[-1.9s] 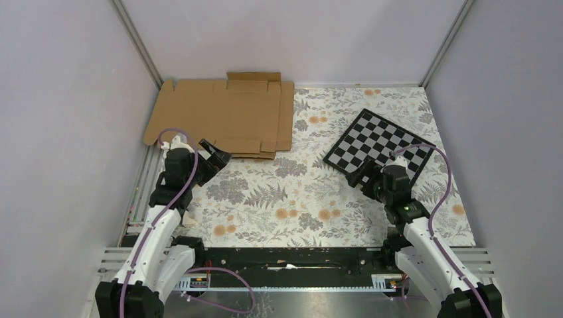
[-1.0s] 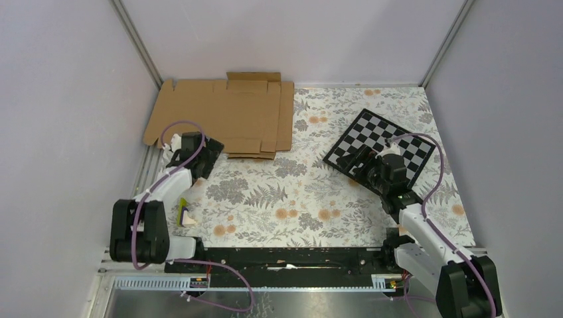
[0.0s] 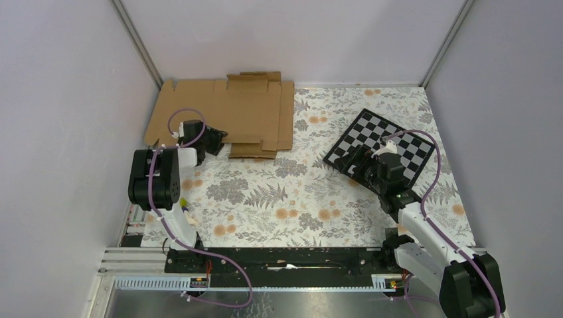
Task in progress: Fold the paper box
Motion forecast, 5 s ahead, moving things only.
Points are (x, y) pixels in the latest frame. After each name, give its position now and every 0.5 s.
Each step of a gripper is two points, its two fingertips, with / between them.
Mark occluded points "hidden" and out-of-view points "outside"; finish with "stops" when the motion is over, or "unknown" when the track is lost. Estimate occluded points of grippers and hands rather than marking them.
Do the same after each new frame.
brown cardboard box blank: (220, 112) (221, 112) (221, 112) (221, 112) (220, 110) (227, 117) (230, 121) (230, 121) (230, 121) (236, 118) (244, 117)
robot's left gripper: (223, 142)/(226, 133) (227, 140)/(229, 135) (235, 139)/(238, 126) (244, 141)/(248, 129) (245, 135)/(246, 132) (265, 121)/(266, 118) (276, 167)/(292, 156) (213, 169)/(220, 150) (217, 168)/(216, 152) (220, 139)/(220, 139) (243, 147)/(243, 147)
robot's right gripper: (335, 160)/(353, 168) (335, 159)/(353, 167) (335, 159)/(353, 166) (336, 159)/(353, 166) (336, 159)/(353, 166) (335, 156)/(352, 163) (332, 152)/(349, 160) (310, 131)/(325, 140) (304, 125)/(318, 136) (307, 126)/(320, 135) (328, 135)/(345, 145)

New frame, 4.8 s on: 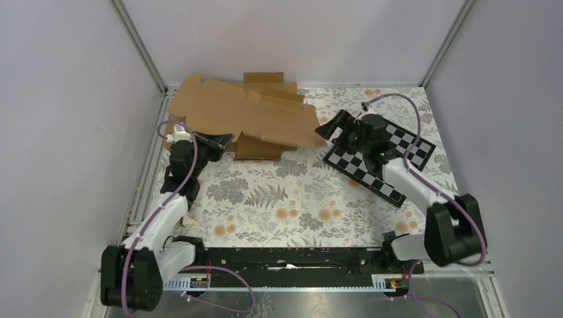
brown cardboard box blank: (245, 113) (243, 125) (241, 136) (243, 139) (250, 144) (262, 152) (274, 160) (280, 167) (280, 174) stops
black and white checkerboard: (380, 153) (380, 153) (380, 153) (388, 138) (391, 128) (391, 124) (391, 119) stops
robot's left gripper: (232, 135)/(232, 135) (247, 170)/(247, 170) (223, 165)/(223, 165) (222, 169)/(223, 169) (228, 170)/(228, 169) (232, 170)/(232, 169) (240, 177)/(240, 176) (244, 184)/(244, 184) (243, 190)/(244, 190) stops
robot's right gripper: (316, 130)/(332, 140) (336, 156)/(355, 167) (353, 182)/(374, 195) (368, 162)/(384, 179) (382, 153)/(395, 172) (389, 154)/(397, 175) (380, 131)/(394, 148) (358, 149)/(375, 163) (345, 177)/(357, 190) (344, 187)/(356, 202) (343, 195)/(352, 207)

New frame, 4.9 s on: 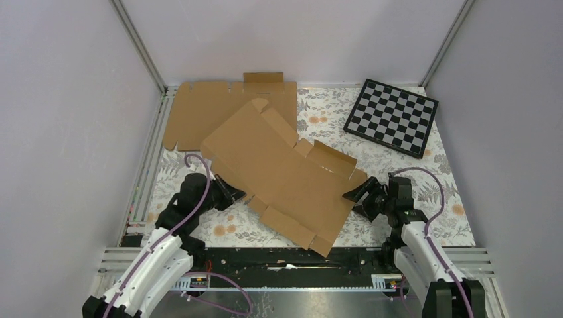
brown cardboard box blank: (281, 177) (288, 171) (296, 165) (291, 173) (288, 179) (286, 181) (285, 183) (289, 178) (289, 179) (287, 181) (283, 186)
robot's left gripper: (244, 193)/(245, 193) (251, 193)/(251, 193) (229, 180)/(249, 171) (217, 159)/(237, 147) (214, 161)/(235, 153) (218, 176)/(238, 167) (223, 165)/(240, 158) (207, 174)/(229, 163) (210, 174)/(231, 163) (214, 168)/(233, 156) (218, 171)/(237, 160)
robot's right gripper: (343, 195)/(352, 207) (344, 176)/(344, 176) (355, 164)/(355, 164) (351, 166)/(351, 166) (351, 171)/(351, 171) (348, 174)/(348, 174) (348, 176)/(348, 176) (353, 174)/(353, 174) (352, 175)/(352, 175) (349, 176)/(349, 176) (345, 180)/(345, 180)

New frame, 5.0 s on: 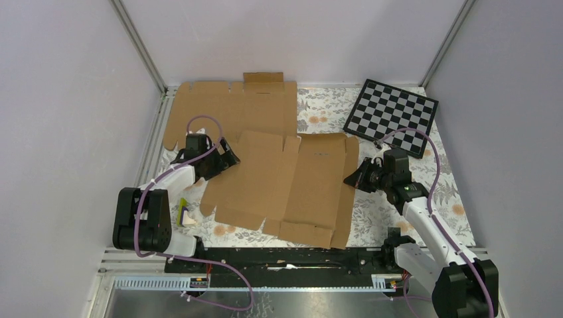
brown cardboard box blank: (282, 186) (282, 184) (282, 184) (284, 184) (291, 183) (295, 182) (296, 181) (295, 176) (294, 162) (293, 143) (291, 137)
robot's left gripper: (221, 172)/(239, 161) (236, 162)/(245, 158) (220, 165)/(241, 156) (199, 168)/(220, 156) (220, 164)/(237, 154) (242, 162)/(246, 159) (240, 165)/(240, 165) (238, 154)/(238, 154) (237, 135)/(237, 135) (237, 135)/(237, 135) (233, 132)/(233, 132)
robot's right gripper: (345, 180)/(345, 180) (345, 178)/(345, 178) (345, 177)/(345, 177) (346, 178)/(346, 178) (349, 180)/(349, 180) (351, 180)/(351, 180) (352, 181)/(352, 181) (352, 175)/(352, 175) (349, 157)/(349, 157) (348, 135)/(348, 135) (343, 122)/(343, 122)

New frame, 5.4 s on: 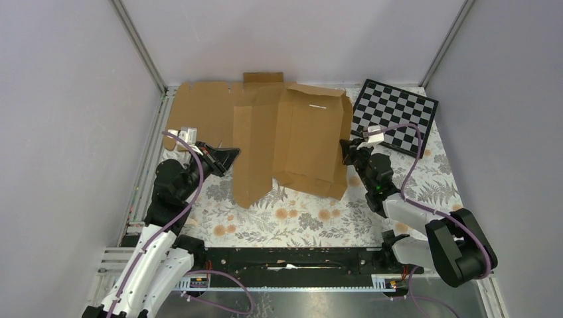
brown cardboard box blank: (289, 141) (290, 142) (283, 143) (272, 133) (268, 132) (270, 139) (270, 142) (268, 141) (266, 143) (266, 146) (272, 148)
robot's left gripper: (239, 148)/(239, 148) (244, 156)/(245, 156) (240, 157)/(250, 156) (239, 149)/(240, 149) (237, 144)/(238, 144) (243, 157)/(243, 157) (243, 161)/(243, 161) (244, 161)/(244, 161) (245, 160)/(245, 160) (249, 163)/(250, 163) (252, 166)/(253, 166)
robot's right gripper: (342, 139)/(342, 139) (344, 140)/(344, 140) (342, 139)/(342, 139) (335, 137)/(355, 135) (335, 136)/(355, 140) (314, 159)/(327, 169) (320, 171)/(321, 173) (321, 160)/(328, 168) (324, 143)/(335, 156) (314, 151)/(323, 169) (320, 143)/(326, 161)

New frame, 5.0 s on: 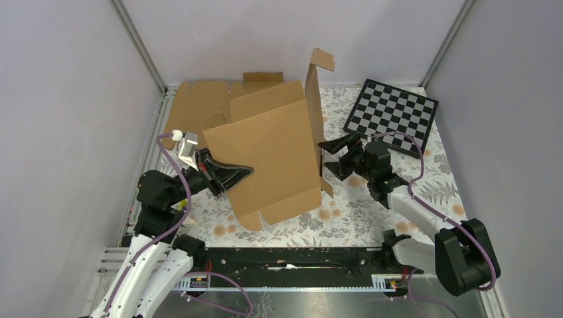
brown cardboard box blank: (273, 148) (270, 147) (269, 145) (273, 146) (282, 149) (288, 146) (294, 149) (295, 152) (295, 148) (293, 145) (294, 150)
robot's left gripper: (253, 166)/(253, 166) (255, 164)/(255, 164) (252, 158)/(253, 159) (252, 157)/(252, 157) (249, 155)/(249, 155) (250, 159)/(250, 159) stops
robot's right gripper: (319, 144)/(325, 162) (317, 157)/(324, 174) (325, 170)/(331, 176) (330, 173)/(330, 173) (336, 186)/(336, 186) (327, 192)/(340, 198) (333, 162)/(354, 165) (353, 152)/(373, 161) (332, 170)/(351, 173) (337, 160)/(358, 164) (335, 147)/(356, 150)

